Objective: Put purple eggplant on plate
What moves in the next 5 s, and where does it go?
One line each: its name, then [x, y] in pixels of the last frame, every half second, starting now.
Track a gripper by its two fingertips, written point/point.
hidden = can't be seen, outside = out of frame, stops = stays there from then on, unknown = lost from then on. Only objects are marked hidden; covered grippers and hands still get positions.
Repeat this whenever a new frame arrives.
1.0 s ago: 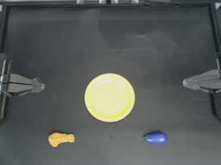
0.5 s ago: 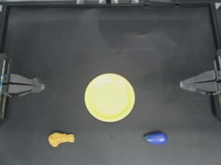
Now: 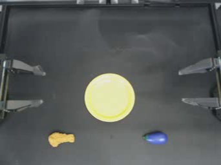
purple eggplant: [156, 138] [156, 138] [156, 138] [156, 138] [156, 138] hidden hidden hidden [147, 132] [138, 118] [122, 102]
robot's left gripper: [41, 73]/[37, 105] [41, 70]/[38, 102] [42, 70]/[39, 101] [42, 69]/[40, 100] [43, 69]/[40, 100] [41, 68]/[38, 99] [41, 68]/[38, 99] [41, 68]/[38, 99] [42, 69]/[39, 99] [44, 70]/[41, 100] [44, 70]/[41, 100]
robot's right gripper: [181, 101]/[177, 70] [175, 104]/[172, 75] [166, 118]/[163, 90] [162, 135]/[161, 107] [159, 145]/[159, 118] [157, 149]/[158, 124] [155, 150]/[156, 126] [155, 148]/[156, 128] [151, 145]/[152, 125] [140, 125]/[141, 103] [126, 107]/[125, 86]

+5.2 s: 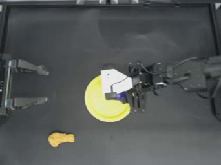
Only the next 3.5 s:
purple eggplant: [115, 95] [109, 95] [106, 96] [107, 95] [109, 93] stops
robot's right gripper: [121, 102]/[120, 83] [114, 102]/[113, 83] [113, 102]/[112, 84] [111, 102]/[110, 80] [111, 96]/[110, 73] [120, 92]/[120, 67] [130, 90]/[131, 63] [144, 88]/[145, 60]

